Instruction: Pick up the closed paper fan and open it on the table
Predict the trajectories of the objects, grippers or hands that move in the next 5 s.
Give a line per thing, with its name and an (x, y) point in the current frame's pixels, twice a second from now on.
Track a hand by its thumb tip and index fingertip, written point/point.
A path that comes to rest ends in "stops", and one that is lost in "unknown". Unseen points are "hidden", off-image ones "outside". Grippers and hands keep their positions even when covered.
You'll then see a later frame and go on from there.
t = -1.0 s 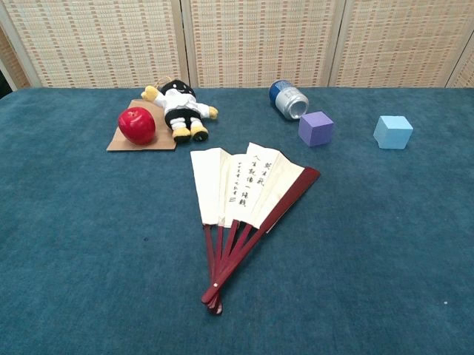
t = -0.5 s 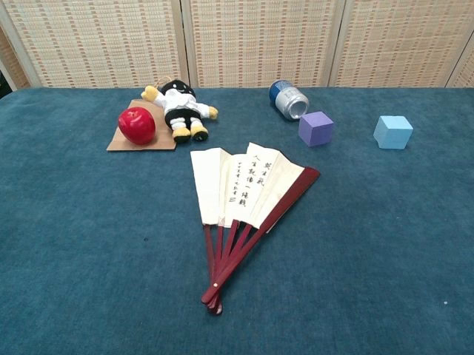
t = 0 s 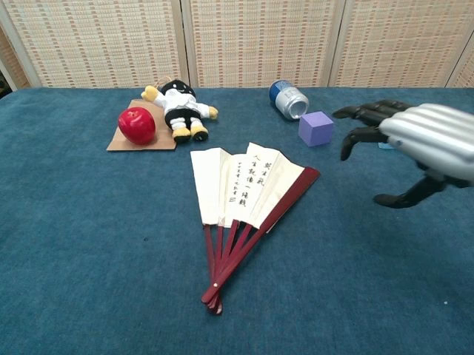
paper folding fan with red ribs: (244, 201) (243, 201) (234, 197) (216, 179) (172, 122) (107, 80) (86, 74) (76, 77) (68, 69) (111, 59) (143, 71)
left robot hand: outside outside outside outside outside outside (56, 146)/(41, 119) (54, 126)/(36, 110) (40, 118)/(25, 103) (16, 110)/(16, 82) (5, 120)/(4, 95)
right robot hand: (375, 199)/(344, 159) (304, 218)/(285, 191) (278, 204)/(266, 187) (256, 173)/(250, 158) (208, 95)/(205, 79) (154, 37)/(158, 19) (114, 44)/(119, 23) (101, 48)/(109, 25) (115, 30)/(123, 8) (188, 8)/(194, 1) (237, 37)/(243, 28)

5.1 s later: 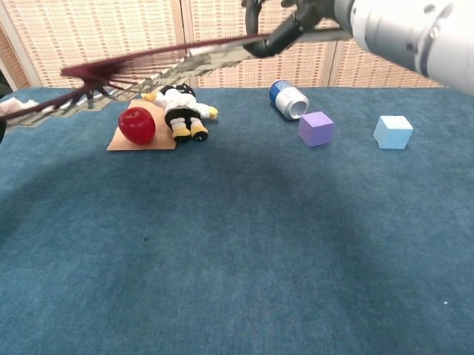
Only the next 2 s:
paper folding fan with red ribs: (148, 74) (181, 133) (218, 191) (248, 212) (248, 212)
left robot hand: (4, 123)/(1, 99) (3, 177)/(15, 131) (7, 208)/(25, 155) (0, 196)/(11, 141) outside
right robot hand: (245, 46)/(252, 35) (293, 124)/(295, 110) (358, 201)/(344, 172) (435, 246)/(380, 169) outside

